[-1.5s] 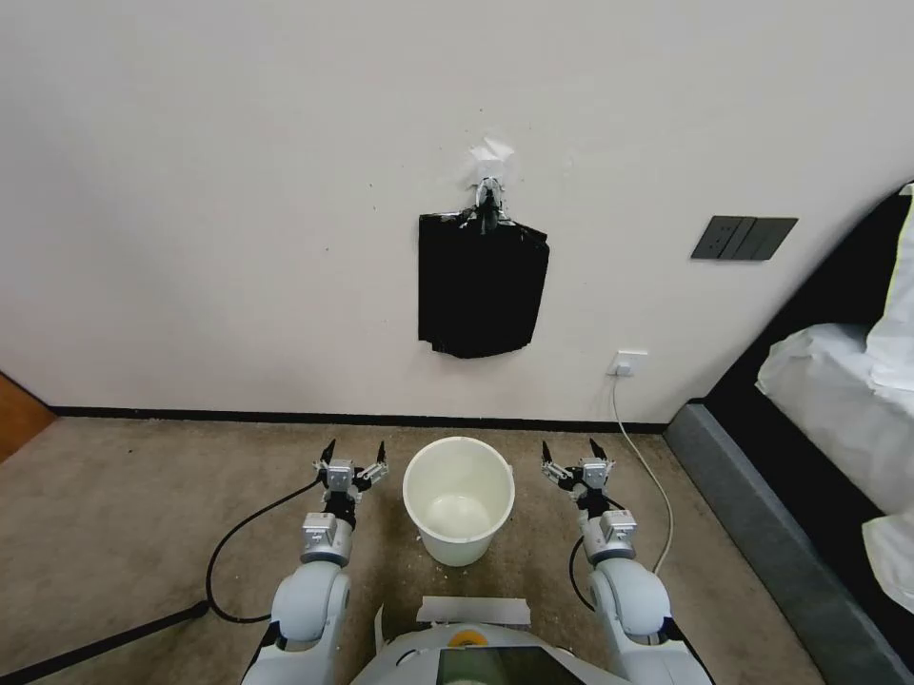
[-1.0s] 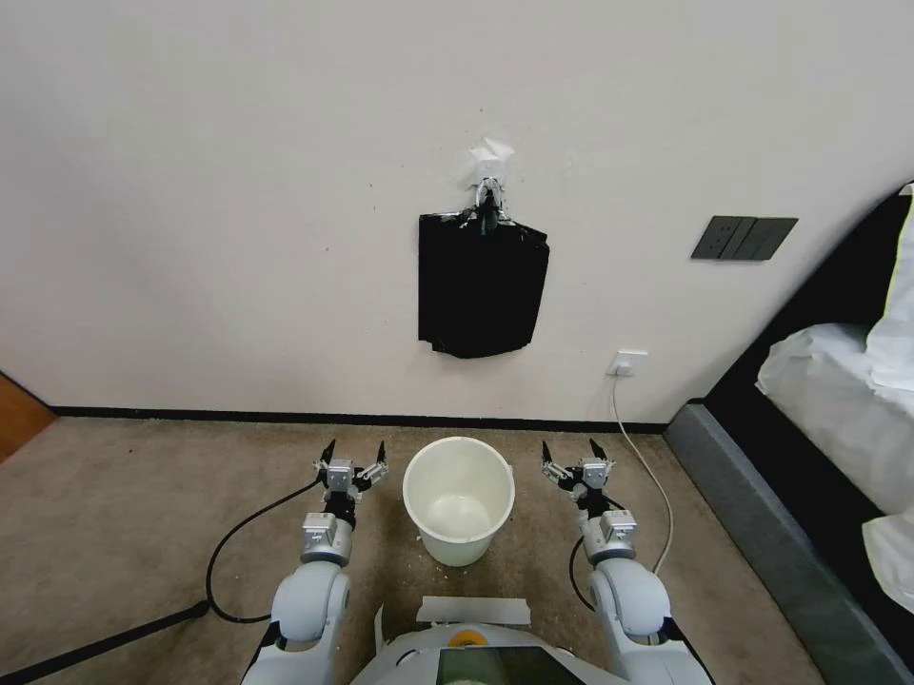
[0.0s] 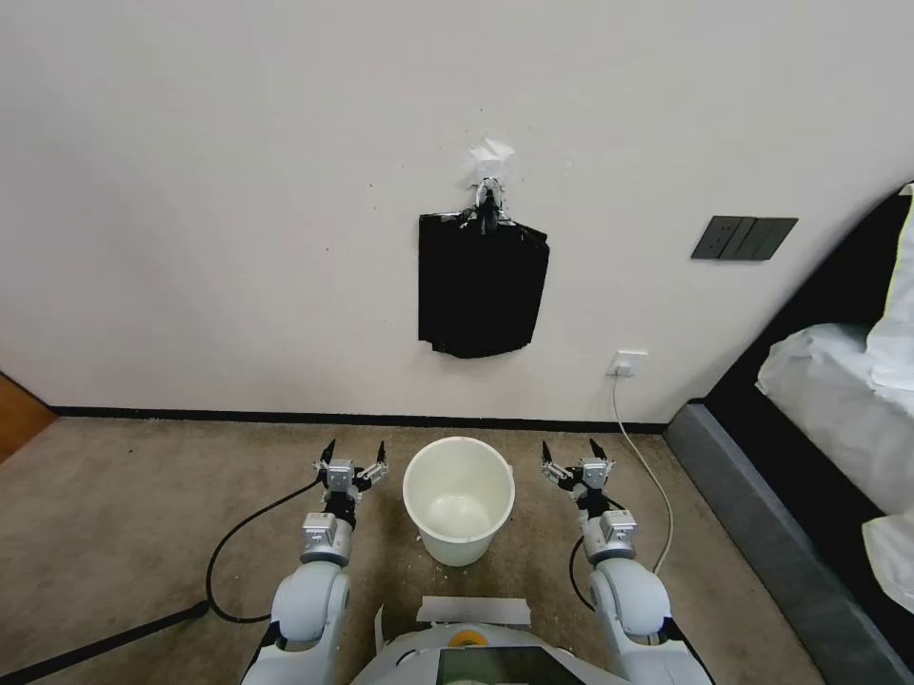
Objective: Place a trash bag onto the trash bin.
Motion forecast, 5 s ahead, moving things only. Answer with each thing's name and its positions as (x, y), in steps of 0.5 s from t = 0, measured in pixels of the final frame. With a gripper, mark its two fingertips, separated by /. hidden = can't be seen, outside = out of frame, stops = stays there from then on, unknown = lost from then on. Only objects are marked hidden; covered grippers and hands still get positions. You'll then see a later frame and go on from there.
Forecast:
robot's left gripper: (336, 442)/(383, 443) (336, 442)/(383, 443) (331, 441)/(379, 441) (327, 444)/(377, 442) (332, 442)/(381, 443) (330, 445)/(379, 446) (316, 448)/(368, 450) (298, 450)/(351, 449) (286, 451)/(340, 449) stops
robot's right gripper: (590, 439)/(543, 441) (590, 439)/(543, 441) (608, 448)/(557, 449) (601, 454)/(551, 454) (591, 439)/(543, 439) (533, 357)/(493, 360) (501, 265)/(465, 255) (502, 226)/(470, 207) (489, 219)/(460, 198) (490, 213)/(471, 191) (485, 207)/(479, 199)

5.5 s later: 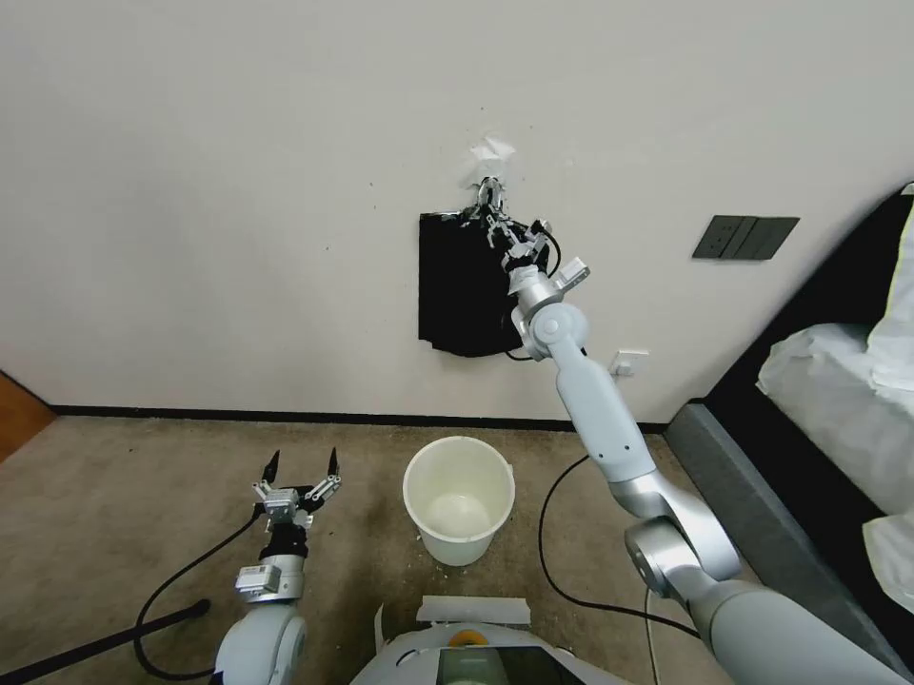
black trash bag: (481, 280) (483, 277) (488, 275) (487, 283) (486, 292) (489, 300) (496, 306) (511, 307) (514, 310) (504, 310) (503, 308)
robot's left gripper: (280, 454)/(334, 450) (286, 454)/(340, 450) (296, 453)/(349, 449) (302, 450)/(354, 446) (307, 448)/(359, 445) stops
robot's right gripper: (485, 205)/(485, 205) (488, 255)/(488, 255) (486, 316)/(486, 316) (480, 349)/(480, 349) (481, 379)/(481, 379) (480, 405)/(479, 405) (490, 396)/(484, 398) (538, 389)/(506, 401) (583, 398)/(533, 415) (562, 331)/(511, 361) (525, 303)/(486, 332)

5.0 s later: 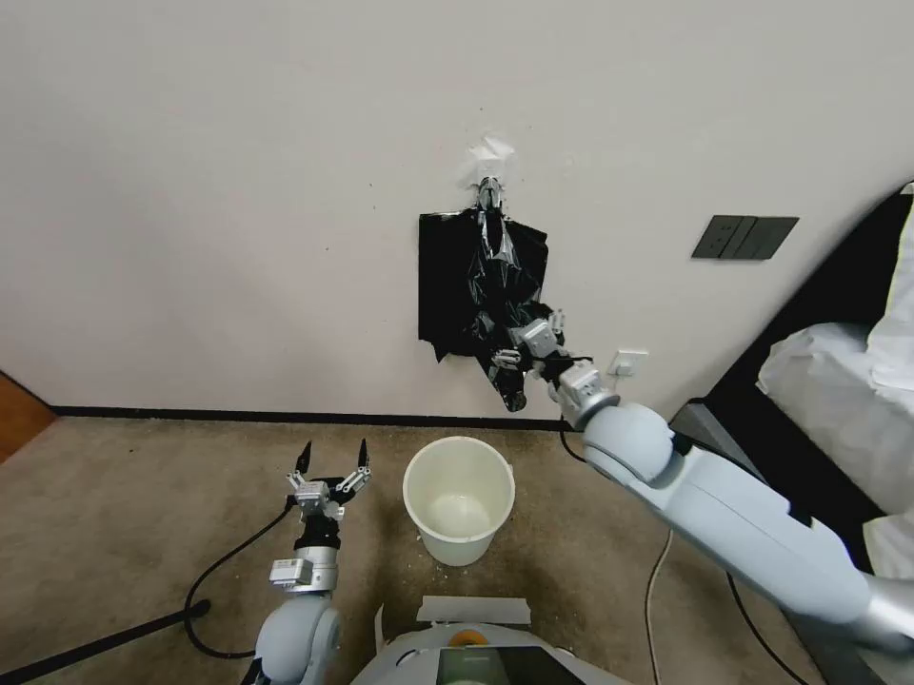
black trash bag: (503, 308) (501, 302) (499, 296) (497, 290) stops
robot's left gripper: (311, 443)/(364, 440) (308, 442)/(360, 438) (306, 436)/(359, 432) (302, 383)/(359, 388) (355, 301)/(407, 333) (414, 281)/(456, 329) (446, 286)/(479, 337) (431, 273)/(462, 322) (392, 263)/(430, 305) (428, 283)/(459, 329) (444, 288)/(471, 336)
robot's right gripper: (525, 303)/(486, 332) (518, 311)/(502, 321) (514, 307)/(514, 307) (511, 260)/(510, 260) (513, 267)/(513, 267) (516, 267)/(516, 267) (521, 261)/(520, 261) (523, 263)/(523, 263) (518, 267)/(518, 267) stops

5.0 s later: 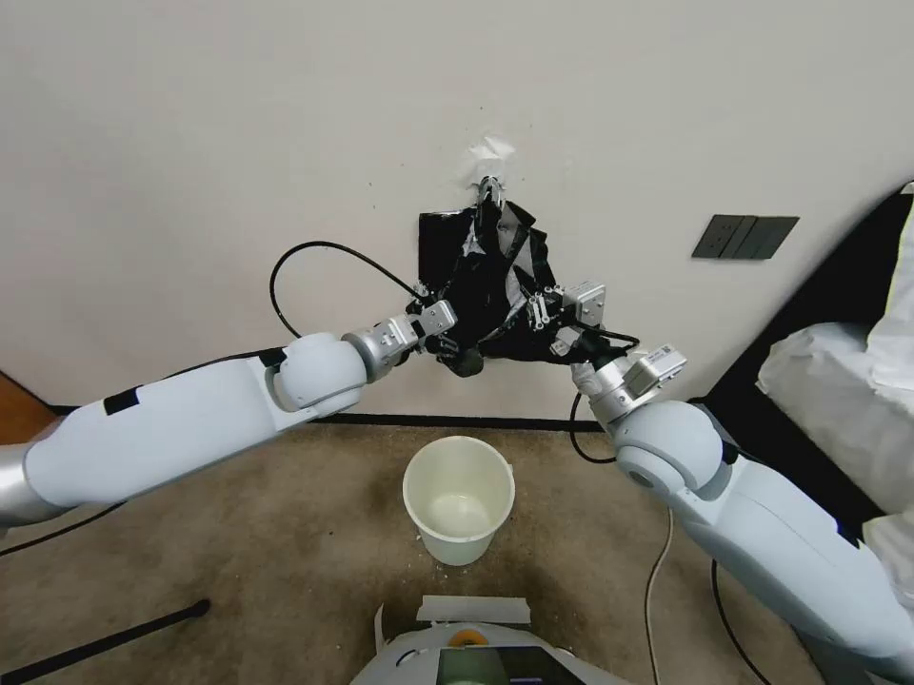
black trash bag: (494, 288) (491, 288) (490, 288) (475, 294) (470, 308) (477, 345) (481, 394) (490, 422) (498, 418) (488, 440) (476, 468)
robot's left gripper: (444, 288)/(471, 336) (432, 284)/(449, 312) (435, 292)/(437, 295) (423, 292)/(424, 292) (422, 307)/(422, 307) (422, 336)/(423, 336) (431, 375)/(431, 375) (446, 428)/(446, 428) (446, 423)/(446, 423) (431, 451)/(431, 451) (428, 472)/(428, 472)
robot's right gripper: (517, 268)/(517, 268) (515, 271)/(515, 272) (515, 273)/(515, 273) (524, 299)/(523, 299) (525, 327)/(524, 327) (534, 368)/(534, 368) (540, 394)/(540, 394) (550, 425)/(549, 425) (567, 416)/(567, 416) (555, 434)/(555, 434) (526, 465)/(526, 465)

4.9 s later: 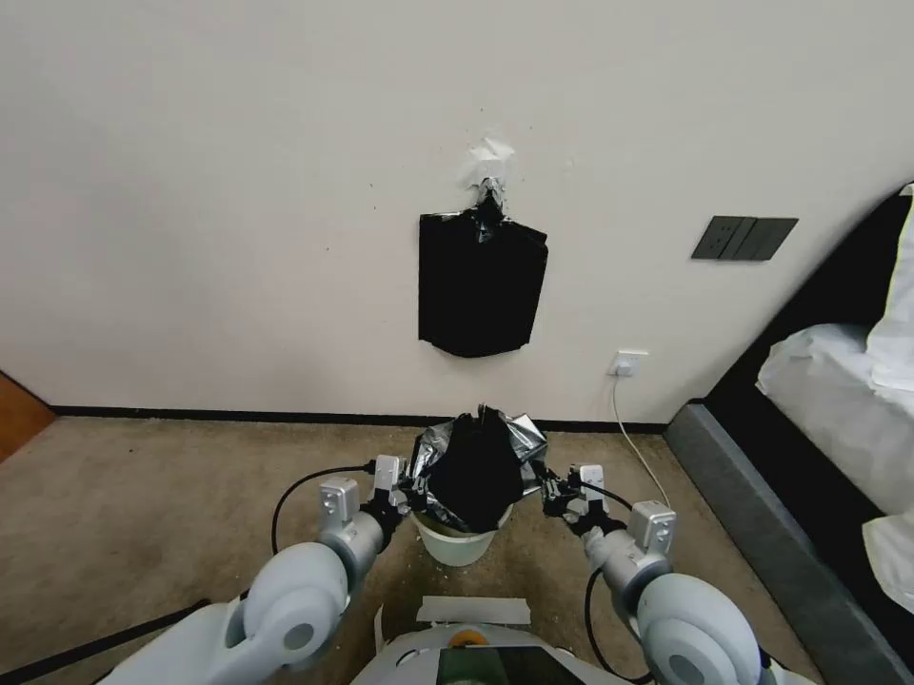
black trash bag: (477, 465) (471, 478) (470, 488) (467, 505) (462, 514) (459, 509) (460, 507) (458, 507) stops
robot's left gripper: (432, 469)/(433, 469) (423, 487)/(423, 487) (413, 509)/(413, 509) (407, 537)/(407, 537) (399, 533)/(399, 533) (391, 509)/(391, 509) (380, 514)/(397, 512) (359, 509)/(402, 512) (341, 505)/(387, 512) (349, 534)/(395, 550) (345, 540)/(394, 555)
robot's right gripper: (531, 464)/(531, 464) (522, 480)/(522, 480) (528, 504)/(528, 504) (524, 520)/(524, 520) (516, 518)/(515, 518) (522, 511)/(522, 511) (536, 524)/(519, 524) (562, 525)/(517, 527) (561, 516)/(514, 519) (561, 509)/(513, 513) (555, 492)/(507, 500)

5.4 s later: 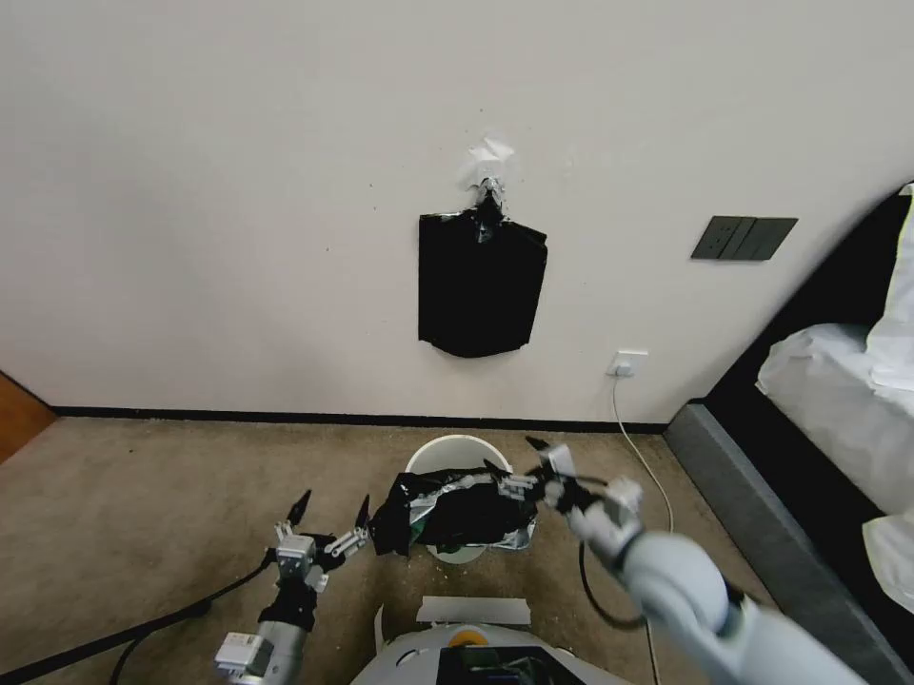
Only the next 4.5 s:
robot's left gripper: (311, 491)/(367, 496) (320, 477)/(376, 486) (315, 476)/(372, 485) (313, 476)/(370, 484) (311, 474)/(368, 480) (313, 468)/(369, 474) (305, 459)/(362, 464) (300, 452)/(357, 456) (306, 456)/(362, 460) (315, 465)/(371, 469)
robot's right gripper: (523, 435)/(483, 458) (493, 420)/(469, 444) (479, 434)/(461, 454) (471, 447)/(465, 455) (472, 451)/(471, 452) (492, 448)/(491, 448) (521, 443)/(520, 442) (525, 479)/(523, 478) (520, 483)/(514, 480) (533, 450)/(501, 452)

